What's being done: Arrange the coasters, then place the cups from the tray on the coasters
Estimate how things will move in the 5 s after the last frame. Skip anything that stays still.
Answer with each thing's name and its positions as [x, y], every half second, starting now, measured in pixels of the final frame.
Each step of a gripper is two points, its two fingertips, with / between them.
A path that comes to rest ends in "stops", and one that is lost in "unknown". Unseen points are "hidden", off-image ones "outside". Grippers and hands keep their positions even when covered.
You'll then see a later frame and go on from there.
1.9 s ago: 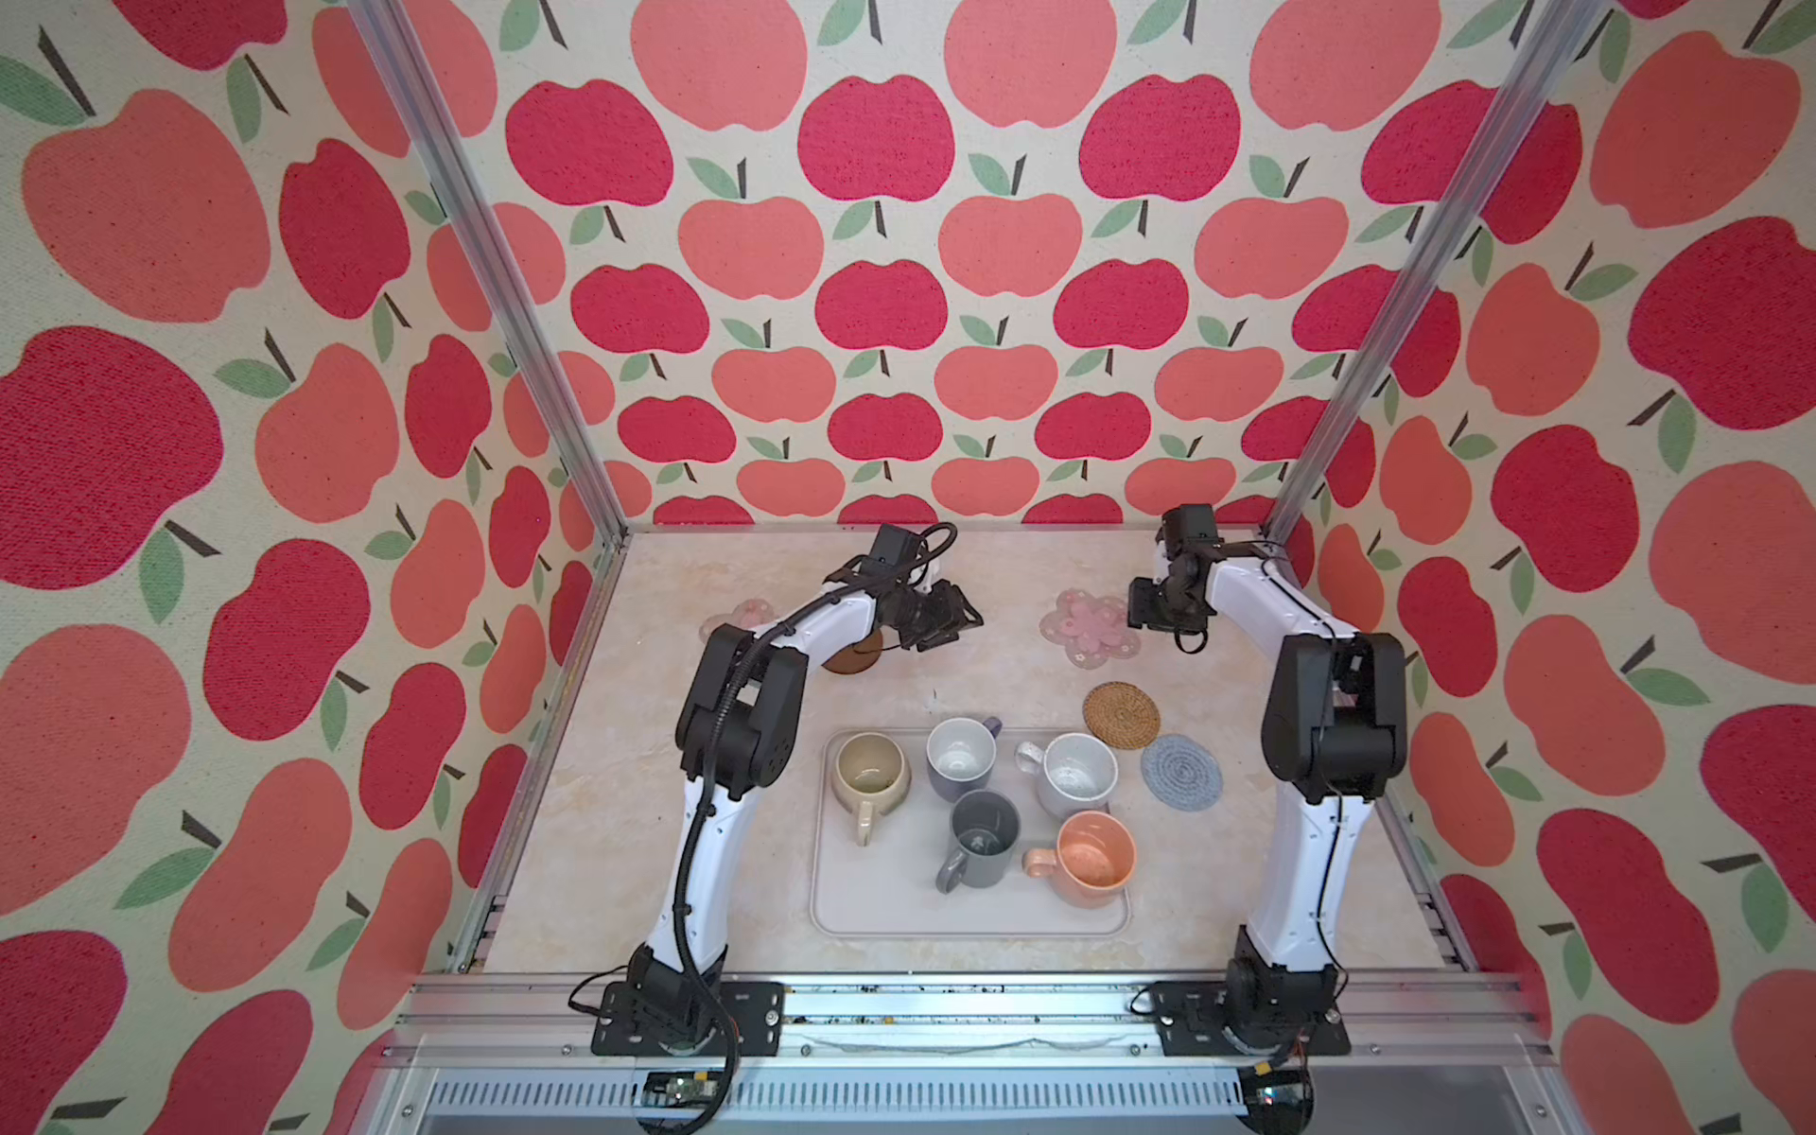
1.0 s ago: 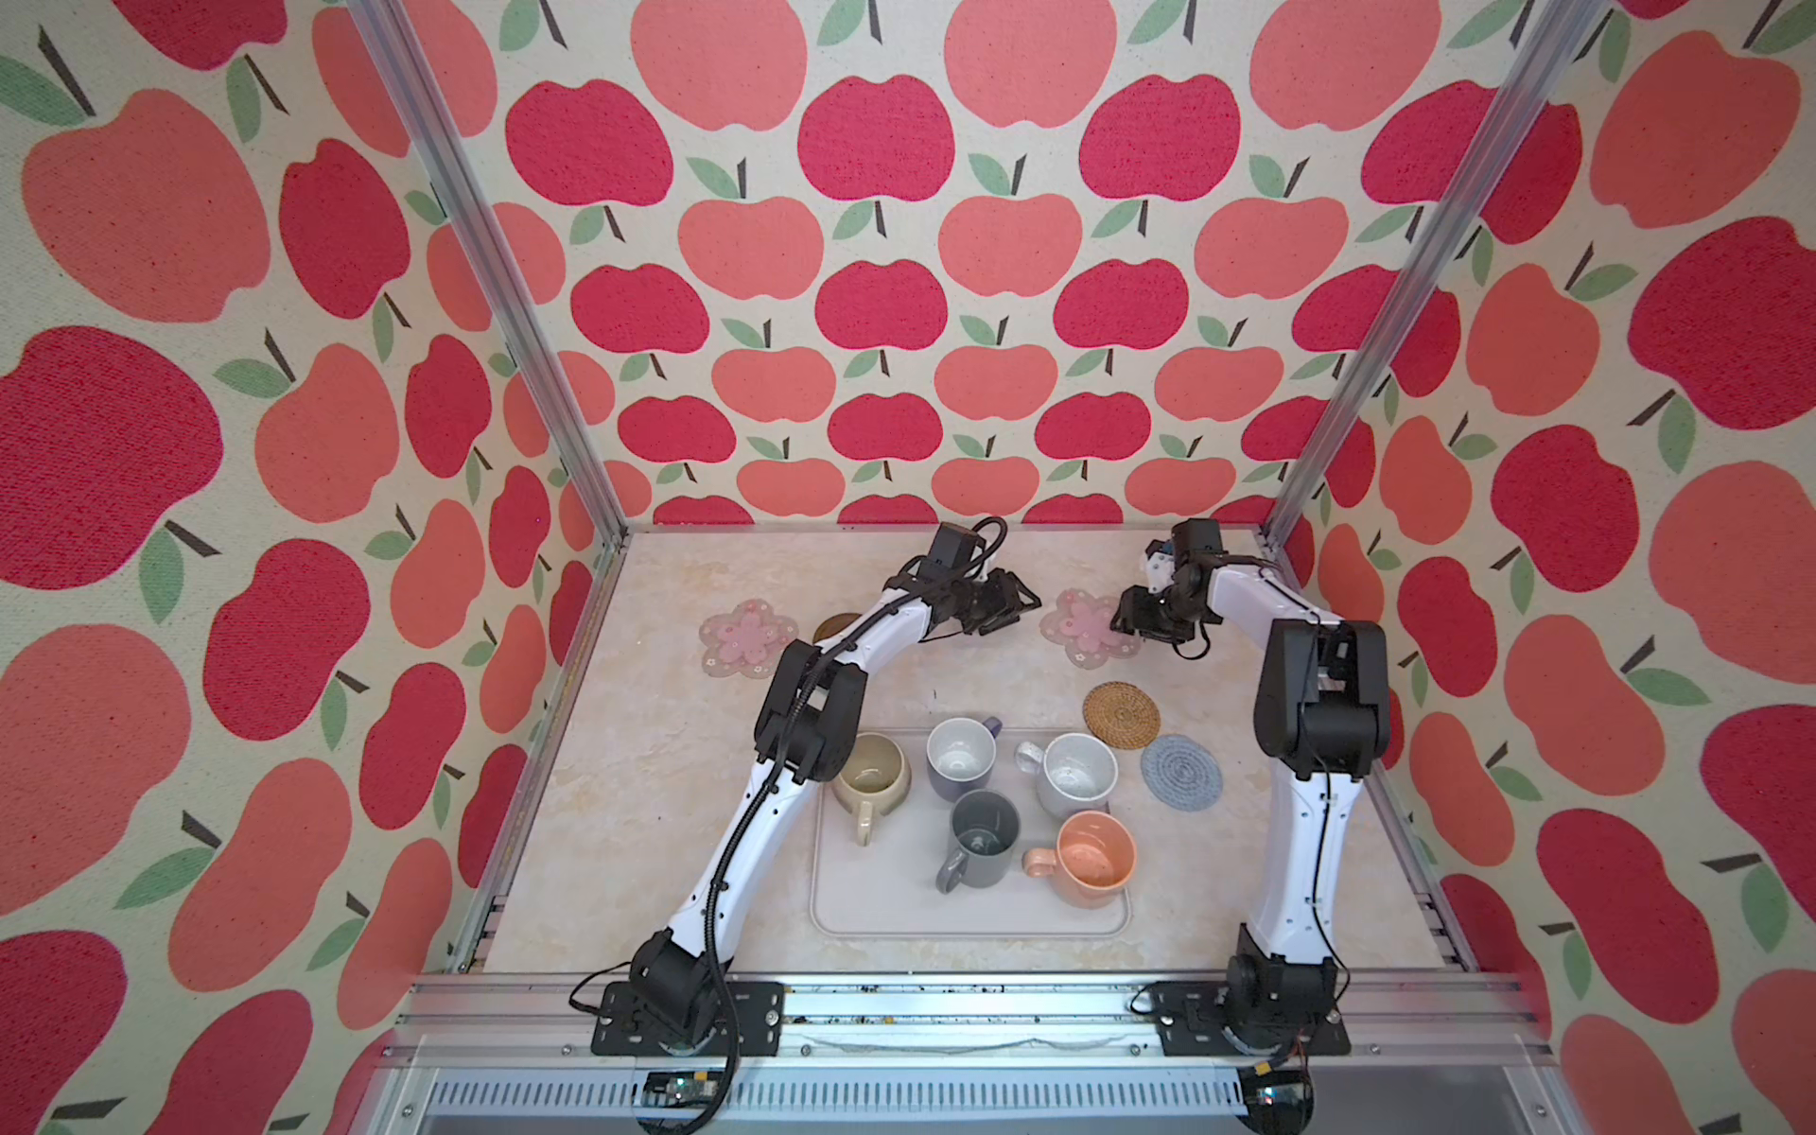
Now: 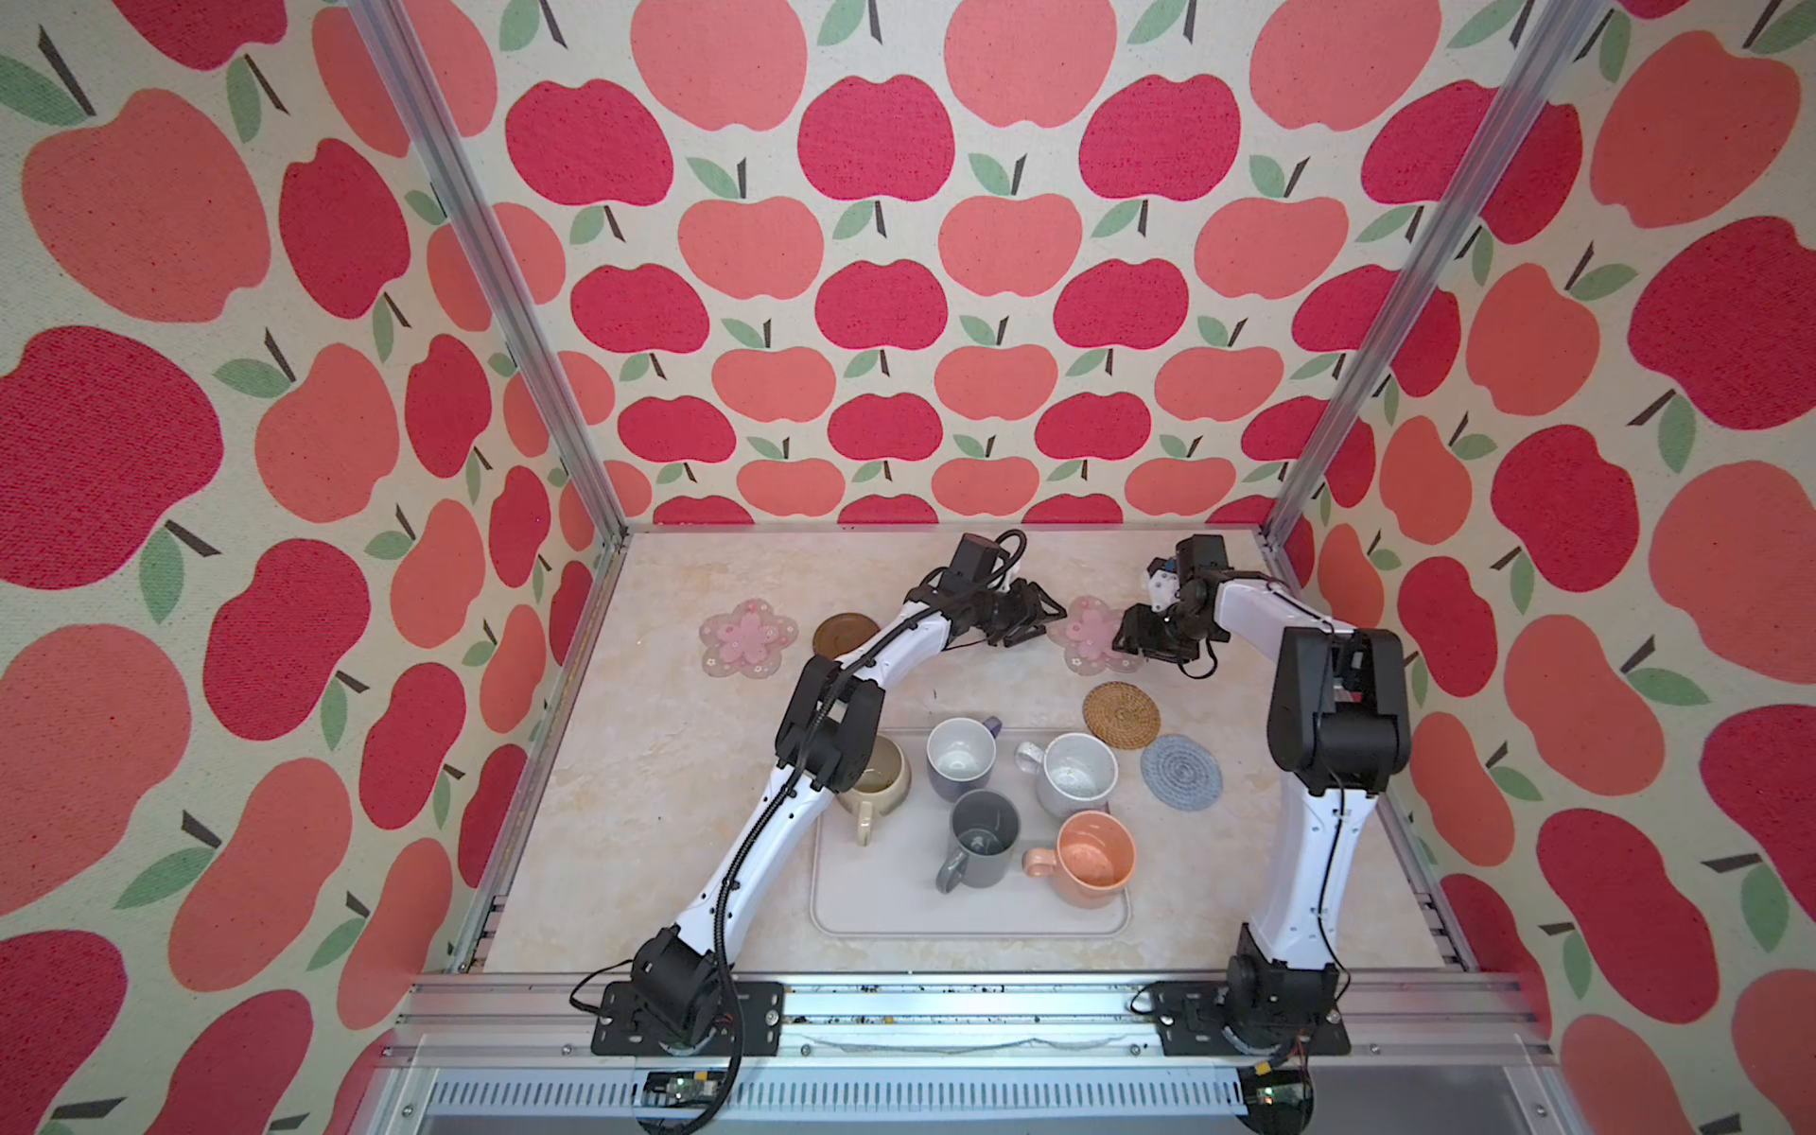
round tan woven coaster: [1121, 715] [1121, 715] [1121, 715] [1119, 715] [1098, 709] [1057, 694] [1002, 672] [963, 653] [939, 646] stops
left gripper: [1067, 613]/[1044, 633] [1074, 615]/[1051, 635] [1053, 608]/[1027, 628] [976, 582]/[950, 602] [931, 592]/[906, 614] [906, 602]/[881, 624] stops
right gripper: [1118, 633]/[1115, 650] [1128, 635]/[1125, 652] [1150, 633]/[1147, 653] [1115, 681]/[1116, 701] [1079, 685]/[1083, 705] [1030, 674]/[1036, 694] [980, 653]/[984, 672] [947, 633]/[946, 652] [924, 626]/[922, 644] [913, 624]/[910, 641] [916, 605]/[914, 624]

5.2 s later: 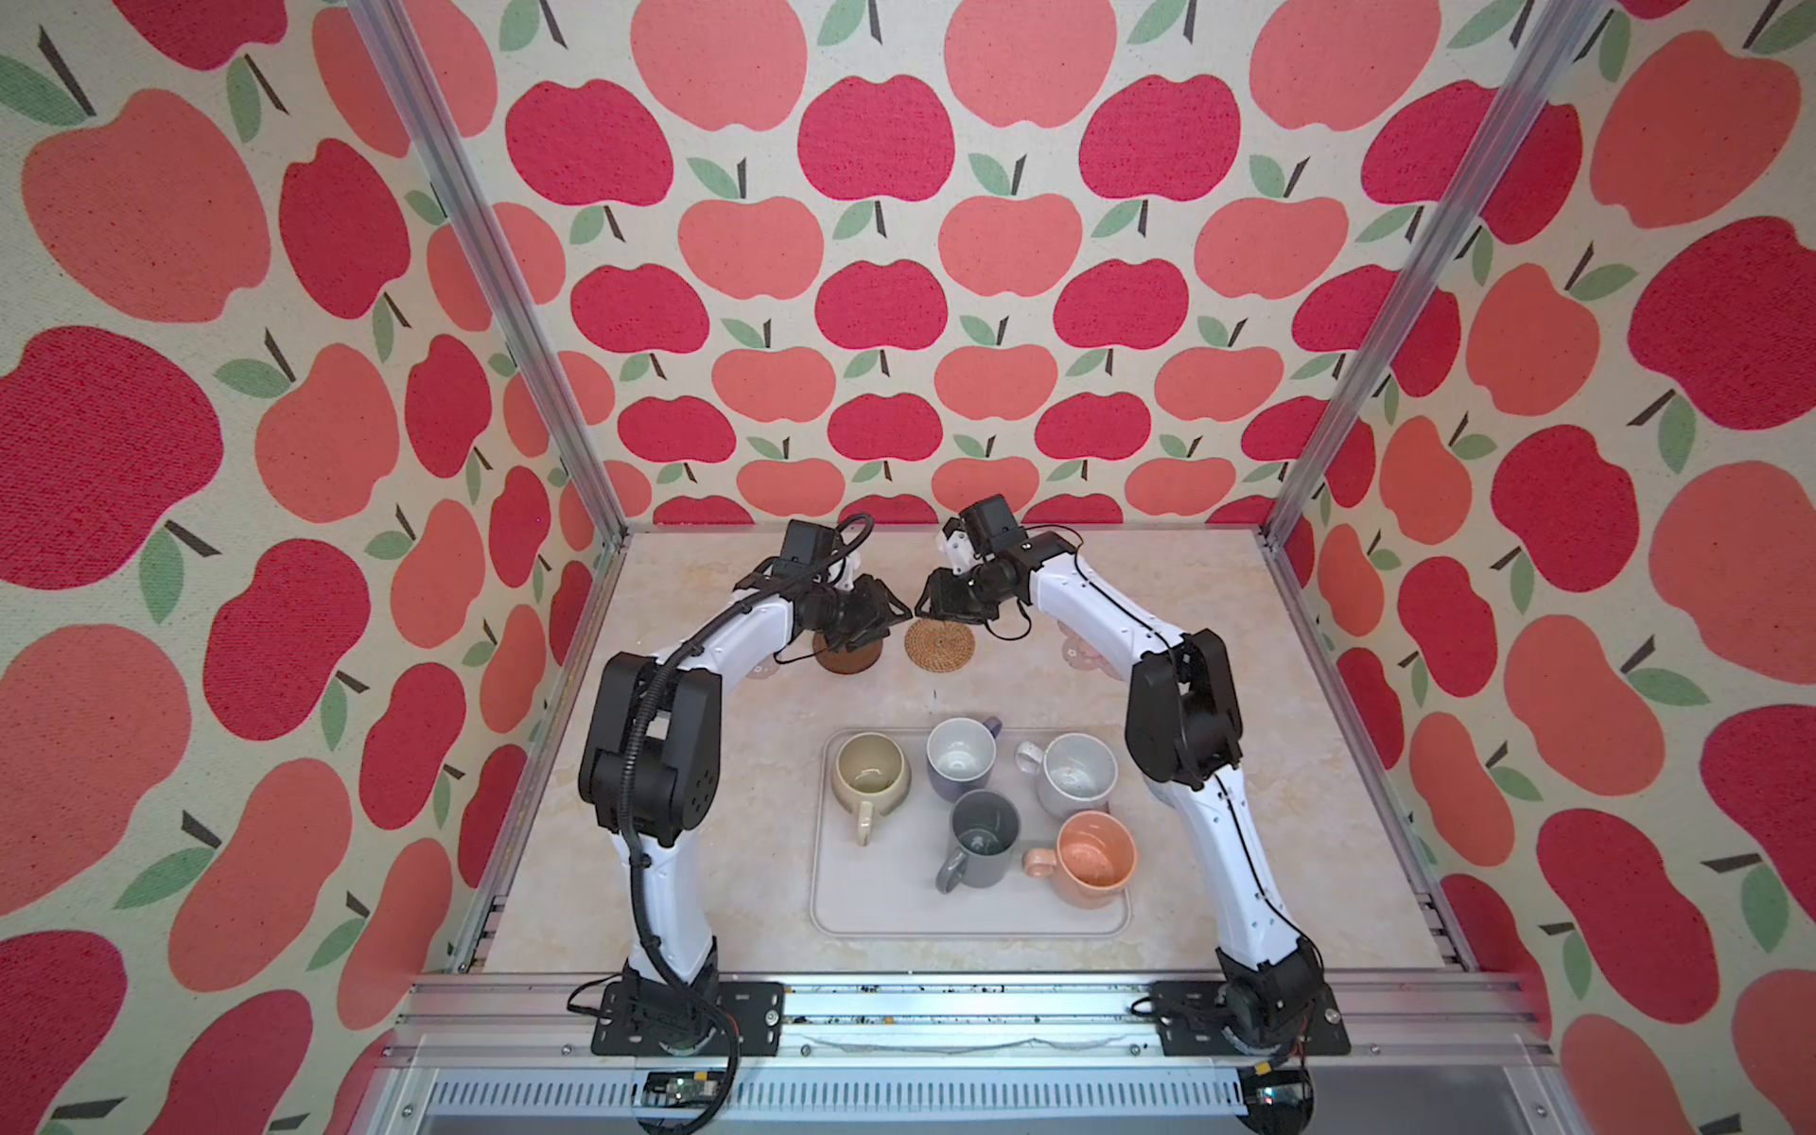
left gripper: [914, 613]/[888, 633] [941, 630]/[921, 645] [944, 641]/[924, 653] [937, 637]/[918, 650] [933, 614]/[913, 630] [930, 597]/[910, 613] [929, 600]/[909, 615] [932, 605]/[912, 619] [938, 610]/[918, 624] [921, 611]/[901, 625] [875, 616]/[855, 633]
right gripper: [919, 596]/[917, 616] [1029, 608]/[1027, 628] [1065, 618]/[1066, 638] [1054, 617]/[1057, 637] [1048, 620]/[1052, 639] [1047, 625]/[1052, 642] [1055, 626]/[1060, 645] [1065, 620]/[1069, 638] [1084, 619]/[1087, 636] [1140, 702]/[1143, 722] [1151, 751]/[1154, 768]

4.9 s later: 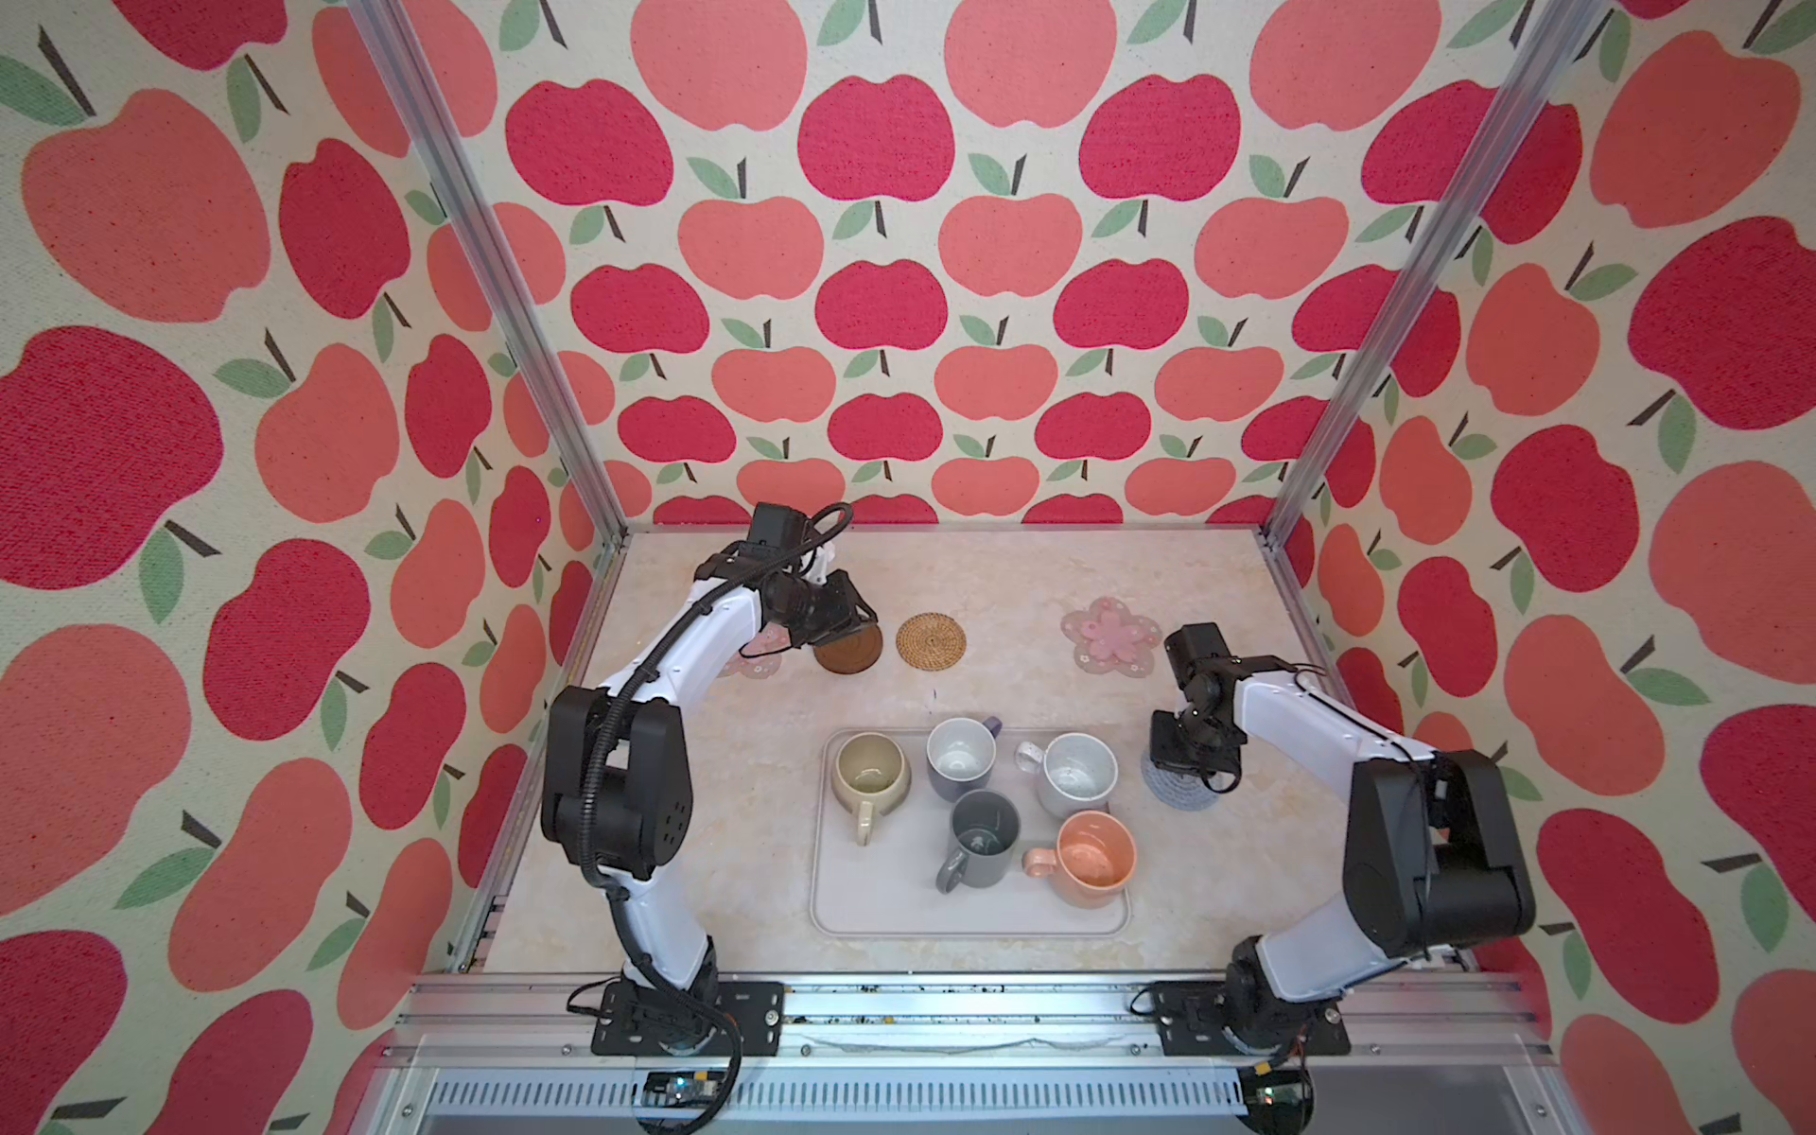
round blue-grey coaster: [1180, 772] [1174, 756] [1139, 729] [1087, 701] [1041, 687] [1026, 663] [1025, 647] stops
left gripper: [877, 616]/[857, 633] [865, 621]/[845, 638] [853, 626]/[833, 643] [840, 630]/[820, 647] [834, 630]/[814, 647] [826, 627]/[806, 645] [822, 628]/[802, 647] [820, 629]/[800, 647] stops
right gripper: [1152, 749]/[1155, 766] [1140, 737]/[1141, 754] [1106, 712]/[1106, 729] [1056, 690]/[1058, 707] [1021, 672]/[1021, 690] [1006, 649]/[1007, 666] [1007, 633]/[1008, 650] [1009, 622]/[1009, 639] [1006, 615]/[1006, 632] [1002, 609]/[1002, 626] [1025, 598]/[1024, 619]

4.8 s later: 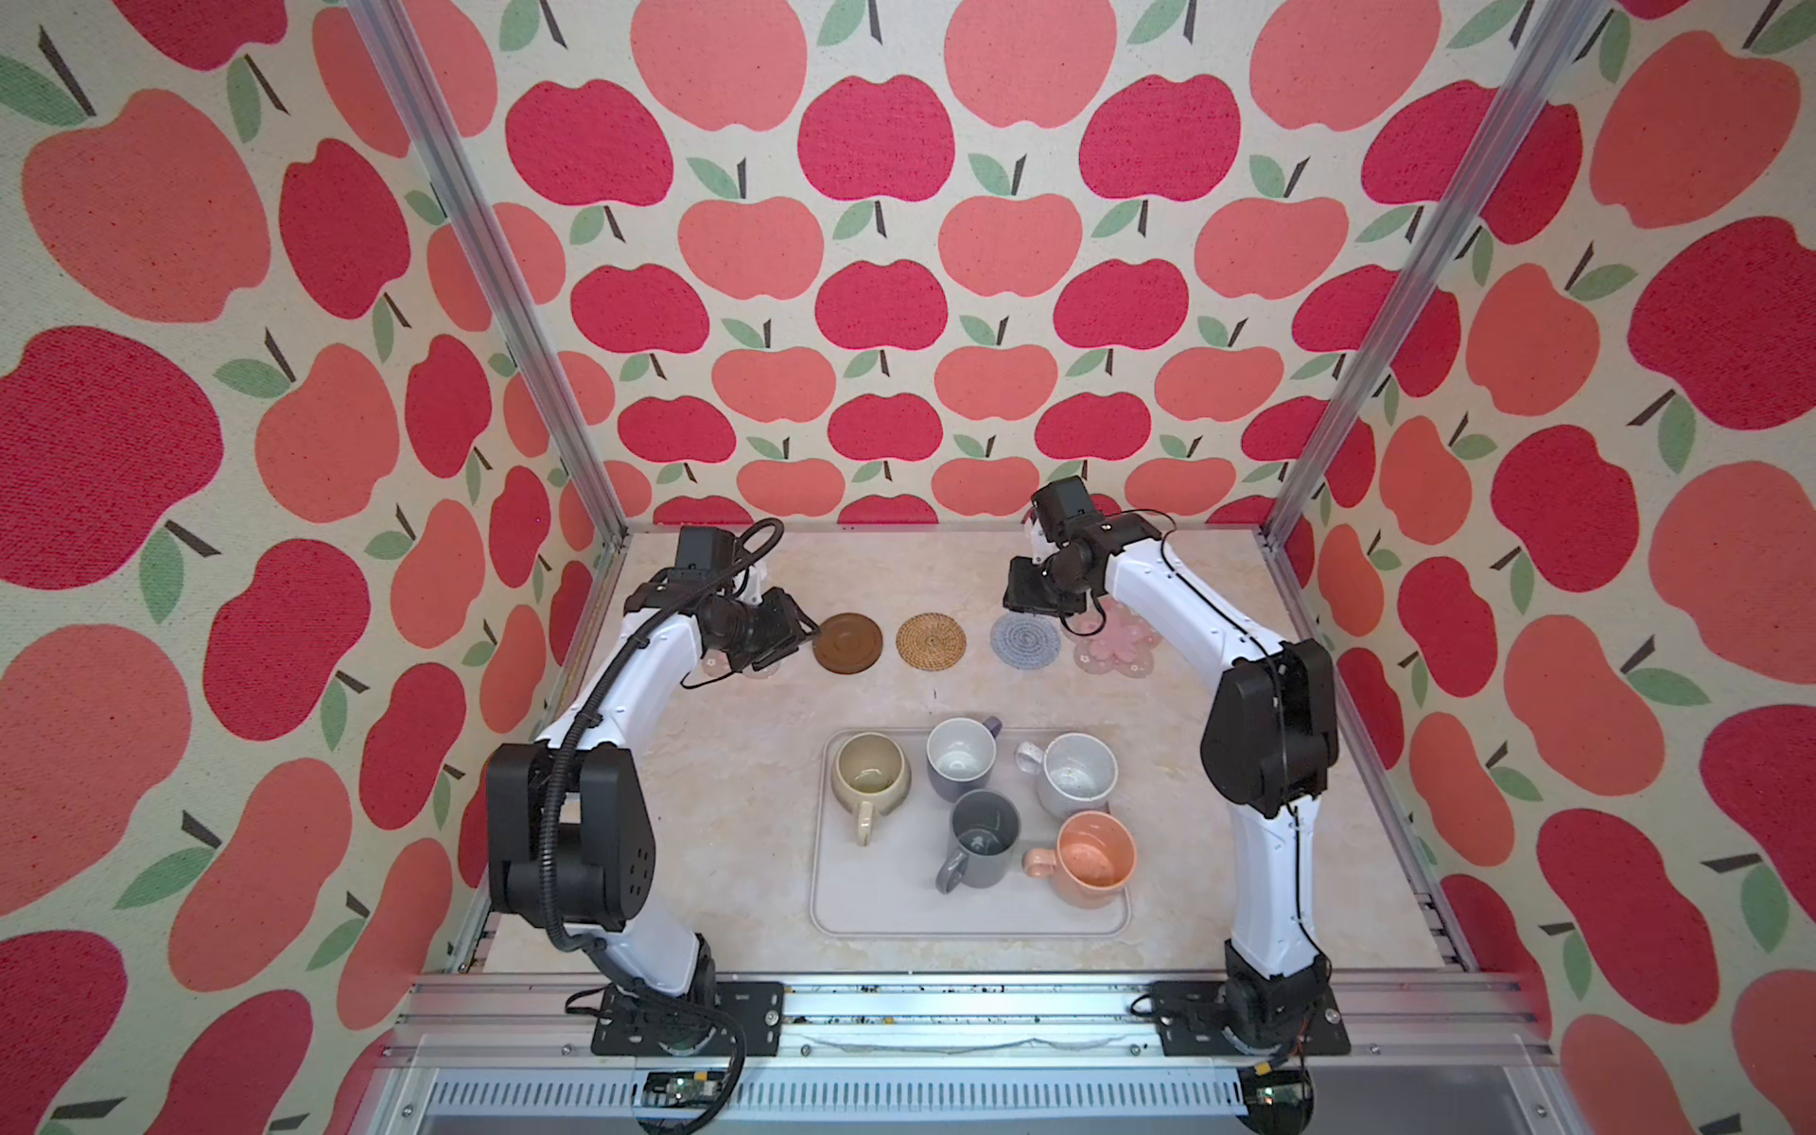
left gripper: [817, 627]/[797, 647] [800, 653]/[780, 670] [794, 707]/[780, 729] [807, 715]/[794, 736] [819, 723]/[808, 743] [825, 737]/[817, 759] [834, 760]/[827, 783] [856, 795]/[842, 812] [877, 818]/[854, 825] stops
right gripper: [1007, 590]/[1004, 607] [1053, 610]/[1053, 636] [1112, 675]/[1124, 704] [1121, 690]/[1132, 719] [1129, 706]/[1140, 734] [1109, 681]/[1120, 709] [1090, 663]/[1101, 691] stops

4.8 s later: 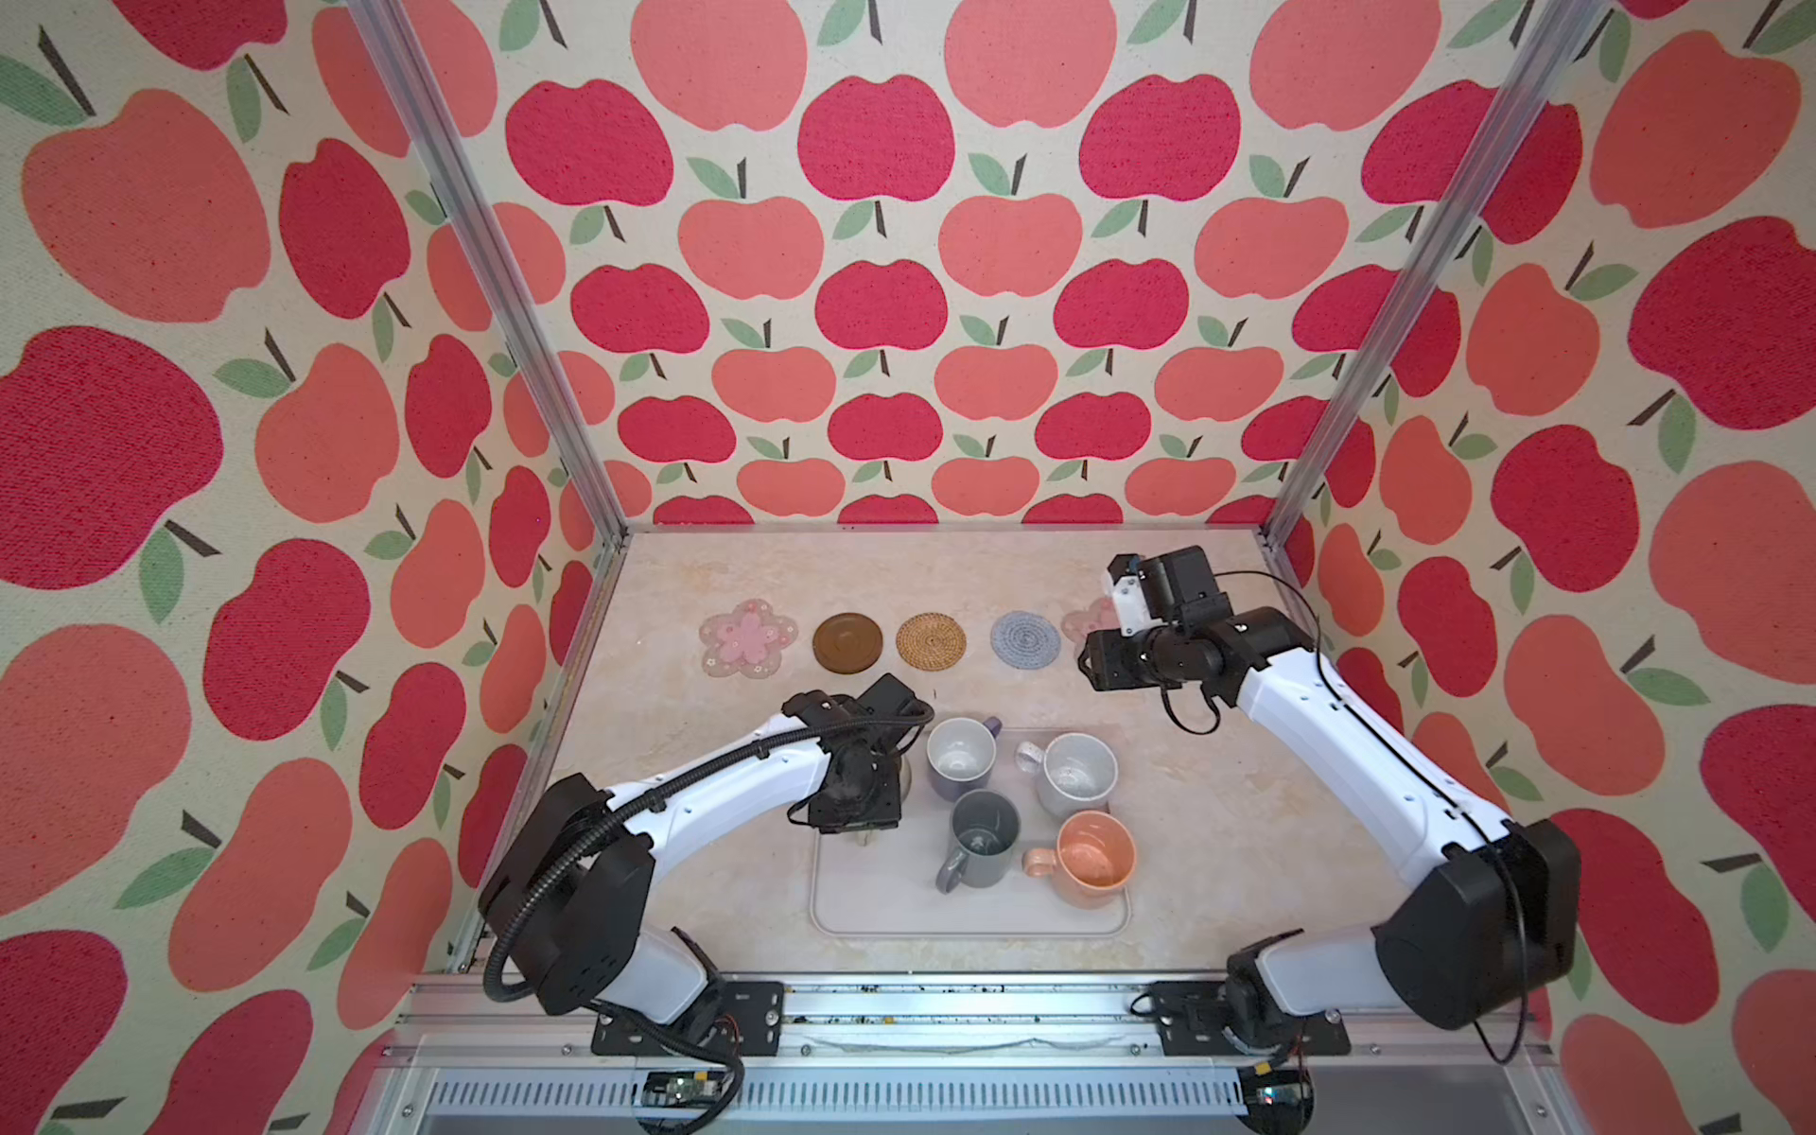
beige mug: [868, 777] [868, 774] [868, 770] [861, 758] [848, 741] [806, 704] [770, 666] [741, 627] stops
left gripper: [877, 823]/[854, 823] [876, 821]/[854, 821] [874, 818]/[854, 818] [866, 808]/[847, 808] [851, 792]/[834, 792] [809, 760]/[792, 760] [776, 721]/[759, 721] [752, 678]/[735, 678] [752, 658]/[735, 661] stops

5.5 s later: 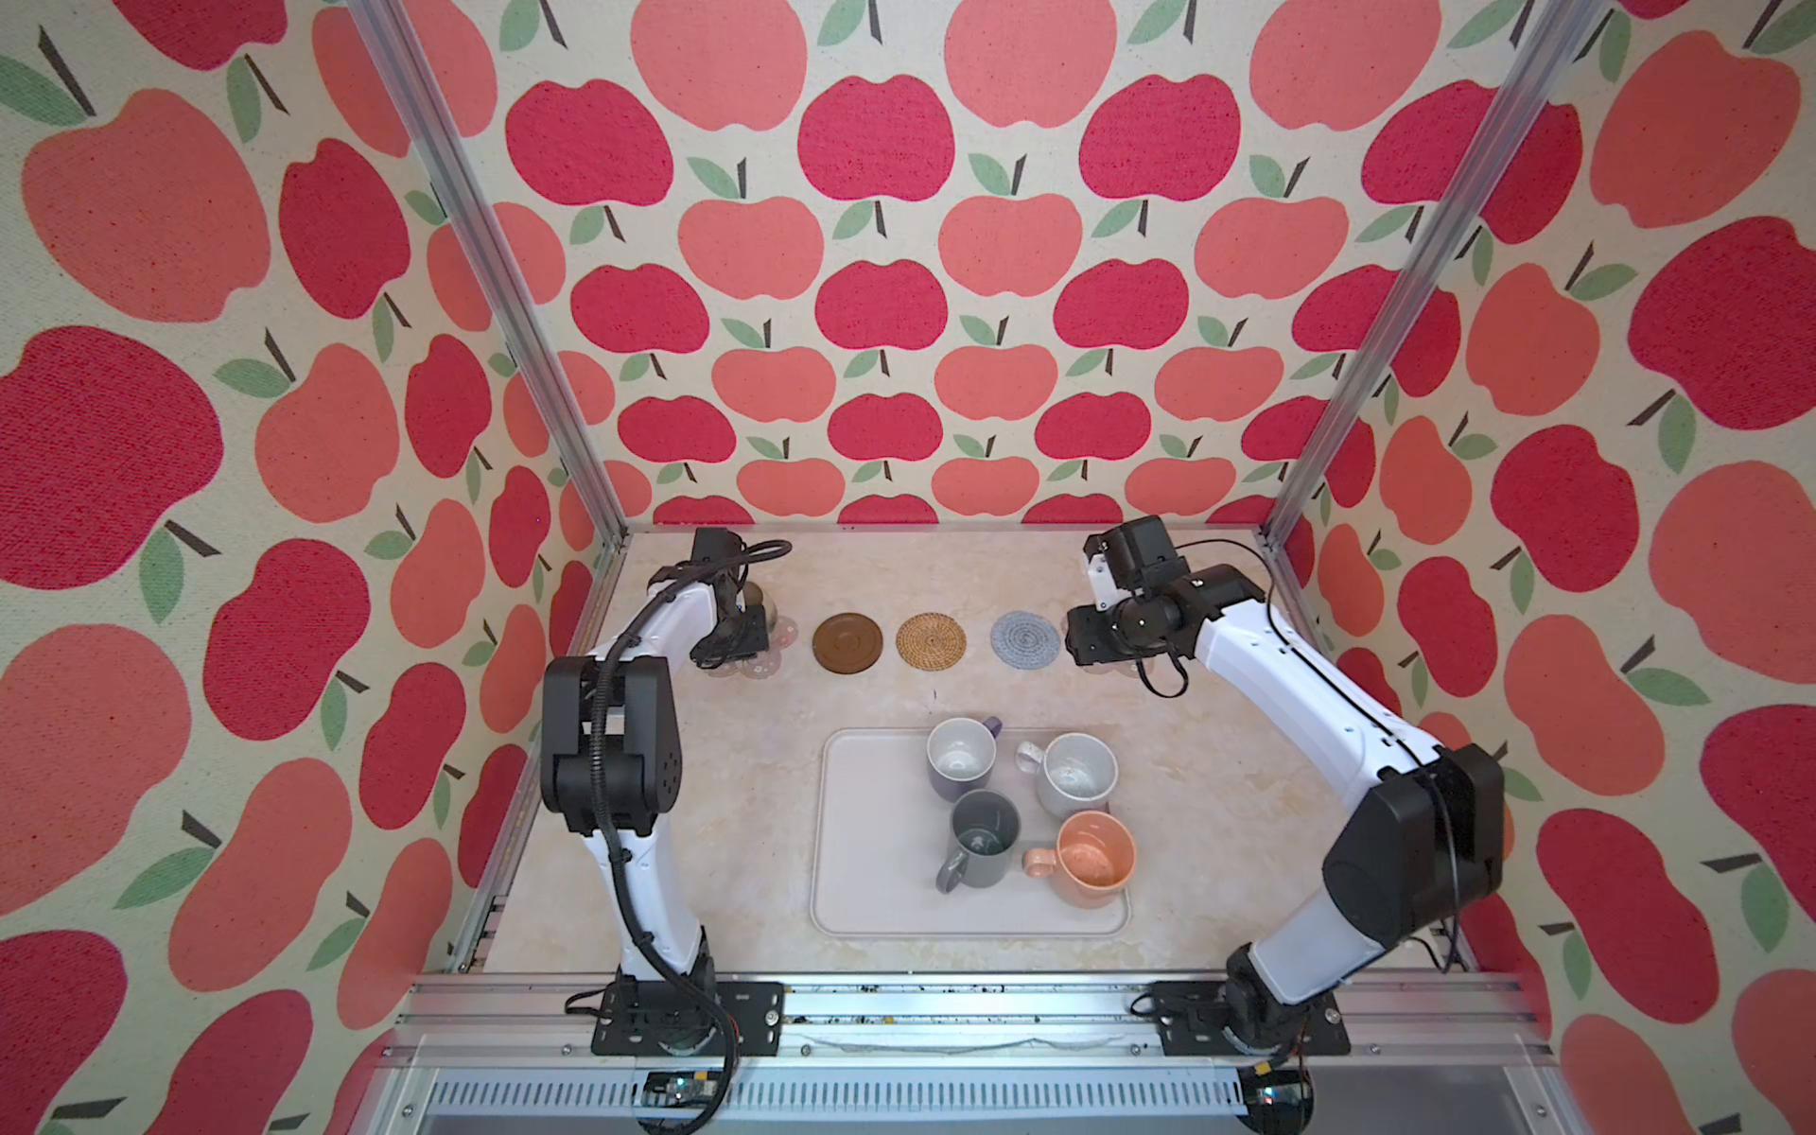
left gripper: [755, 655]/[738, 658] [757, 655]/[735, 661] [762, 657]/[735, 665] [760, 658]/[732, 667] [755, 658]/[727, 668] [746, 664]/[719, 675] [735, 681]/[710, 692] [729, 699]/[707, 710] stops
right gripper: [1067, 638]/[1078, 664] [1064, 638]/[1076, 664] [1058, 640]/[1069, 666] [1045, 644]/[1058, 668] [1033, 651]/[1049, 674] [1025, 672]/[1045, 693] [1015, 712]/[1037, 729] [1007, 753]/[1027, 764] [1007, 758]/[1024, 766] [1031, 732]/[1042, 737] [1049, 719]/[1061, 725]

